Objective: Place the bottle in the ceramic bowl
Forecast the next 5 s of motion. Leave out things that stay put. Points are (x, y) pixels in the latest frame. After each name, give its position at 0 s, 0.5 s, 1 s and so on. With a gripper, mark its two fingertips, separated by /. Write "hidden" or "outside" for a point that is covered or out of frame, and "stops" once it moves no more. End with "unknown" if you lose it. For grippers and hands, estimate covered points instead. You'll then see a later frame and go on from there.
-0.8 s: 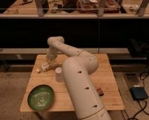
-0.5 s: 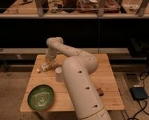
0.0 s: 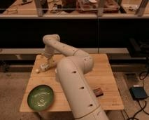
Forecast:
clear plastic bottle with white cap: (47, 67) (46, 67) (45, 67) (45, 67) (44, 66) (43, 66) (43, 66) (42, 66) (41, 66) (41, 68) (41, 71)
robot's right gripper: (49, 65)/(40, 57) (51, 67)/(41, 59) (53, 68)/(44, 60) (51, 67)/(46, 63) (49, 64)/(45, 60) (48, 63)/(43, 60) (46, 65)/(41, 62) (46, 64)/(41, 61) (46, 63)/(40, 60) (45, 62)/(39, 59) (45, 65)/(39, 62)

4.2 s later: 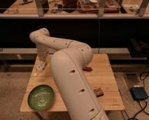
clear plastic bottle with white cap: (41, 66) (41, 69) (41, 72) (40, 75) (40, 78) (40, 81) (39, 84) (39, 87) (39, 90) (38, 93) (37, 94)
robot's right gripper: (46, 64)/(40, 61) (45, 63)/(39, 60) (46, 65)/(39, 62) (44, 70)/(38, 66) (44, 72)/(37, 69) (43, 75)/(36, 72) (43, 82)/(36, 78) (38, 83)/(31, 79) (40, 87)/(33, 84) (41, 89)/(34, 86) (41, 91)/(34, 87)

